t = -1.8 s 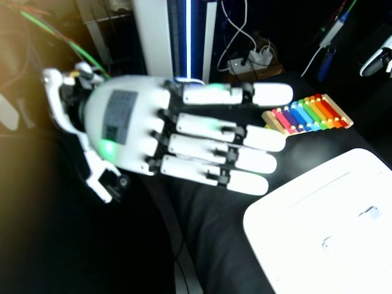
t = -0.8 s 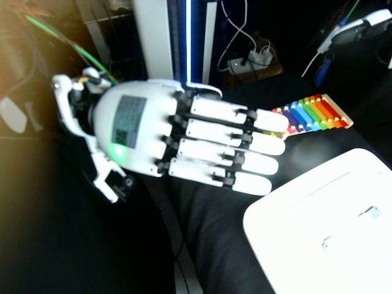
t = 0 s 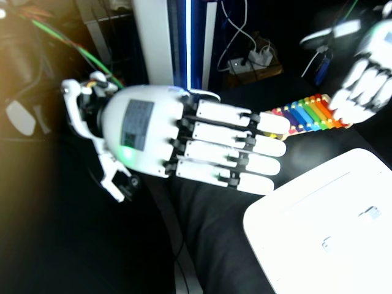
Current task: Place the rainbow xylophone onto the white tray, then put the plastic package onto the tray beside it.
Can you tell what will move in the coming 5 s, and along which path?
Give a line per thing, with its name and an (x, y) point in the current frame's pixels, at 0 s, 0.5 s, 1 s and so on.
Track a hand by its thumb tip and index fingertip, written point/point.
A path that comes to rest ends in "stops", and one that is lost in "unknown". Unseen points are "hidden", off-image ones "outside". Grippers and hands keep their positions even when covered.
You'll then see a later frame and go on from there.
rainbow xylophone: (307, 116) (307, 116) (307, 116) (307, 116) (307, 116) (307, 116) (307, 116) (310, 118) (313, 119) (318, 124) (322, 126)
left robot hand: (220, 99)/(290, 126) (221, 99)/(290, 126) (221, 99)/(291, 126) (222, 97)/(291, 126) (222, 91)/(292, 125) (222, 86)/(290, 123) stops
right robot hand: (301, 43)/(330, 108) (295, 67)/(314, 122) (288, 82)/(301, 132) (281, 86)/(293, 135) (280, 92)/(291, 138) (277, 93)/(291, 142) (277, 97)/(293, 148) (281, 101)/(293, 148) (284, 105)/(293, 147) (286, 108)/(292, 144) (293, 107)/(299, 144)

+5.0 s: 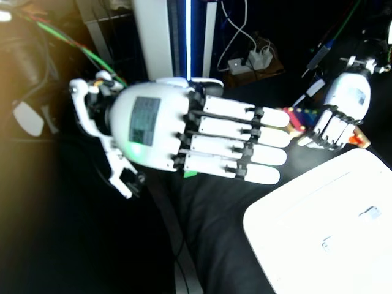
rainbow xylophone: (322, 126) (337, 116) (351, 107) (363, 107) (366, 148) (369, 189) (372, 198) (367, 203) (363, 206) stops
left robot hand: (223, 86)/(289, 119) (226, 87)/(293, 118) (230, 87)/(297, 117) (234, 86)/(303, 114) (237, 76)/(315, 100) (241, 67)/(326, 86) (243, 61)/(331, 77) (243, 58)/(333, 73) (243, 57)/(335, 71) (241, 57)/(334, 70) (240, 60)/(333, 78)
right robot hand: (293, 107)/(299, 144) (311, 99)/(325, 138) (329, 91)/(351, 133) (342, 93)/(374, 137) (339, 133)/(380, 179) (336, 172)/(387, 222) (339, 187)/(387, 235) (336, 192)/(377, 243) (333, 195)/(371, 249) (324, 185)/(375, 249) (321, 149)/(386, 219)

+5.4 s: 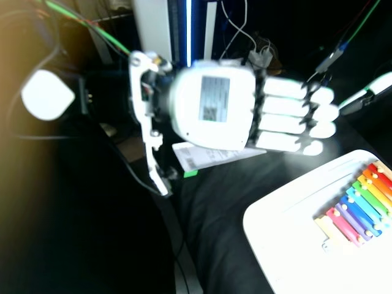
left robot hand: (243, 63)/(333, 97) (218, 70)/(301, 117) (201, 84)/(279, 129) (195, 89)/(264, 140) (189, 94)/(249, 151) (186, 100)/(242, 157) (184, 107)/(240, 161) (183, 114)/(238, 164) (184, 121)/(238, 166) (186, 128)/(238, 168) (192, 135)/(237, 167)
right robot hand: (338, 110)/(391, 165) (344, 96)/(391, 135) (341, 83)/(391, 123) (337, 84)/(391, 123) (333, 84)/(391, 123) (330, 84)/(391, 123) (327, 85)/(391, 123) (325, 85)/(391, 123) (323, 86)/(390, 123) (321, 88)/(387, 123) (321, 89)/(387, 124)

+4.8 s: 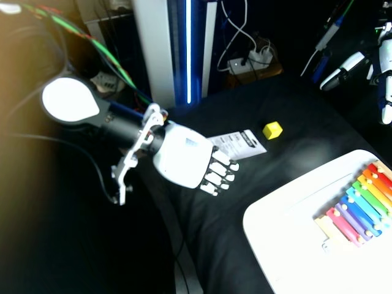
flat plastic package: (219, 149) (216, 149) (216, 148) (220, 147) (219, 148) (226, 151) (244, 156) (283, 182) hidden hidden (318, 230)
small green cube: hidden hidden (183, 182) (188, 183) (160, 236) (157, 257) (157, 257) hidden (157, 257) stops
left robot hand: (188, 132)/(238, 168) (199, 140)/(235, 166) (205, 146)/(227, 166) (209, 145)/(231, 164) (214, 142)/(230, 160) (223, 145)/(238, 159) (243, 146)/(261, 161) (288, 162)/(314, 161) (334, 180)/(361, 180) (350, 198)/(377, 204) (334, 209)/(359, 223)
right robot hand: (321, 88)/(386, 123) (322, 90)/(388, 124) (318, 90)/(383, 125) (318, 90)/(382, 125) (318, 90)/(381, 126) (317, 92)/(379, 127) (315, 91)/(376, 127) (316, 92)/(378, 127) stops

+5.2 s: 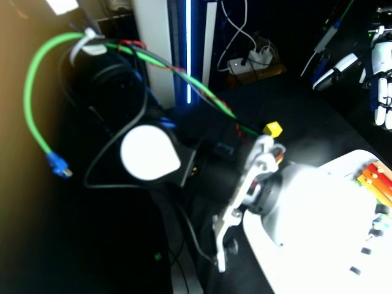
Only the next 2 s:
flat plastic package: (318, 230) (286, 230) (293, 233) (293, 223) (285, 208)
left robot hand: (325, 211)/(349, 228) (287, 221)/(303, 240) (280, 224)/(309, 250) (280, 202)/(335, 253) (288, 178)/(355, 252)

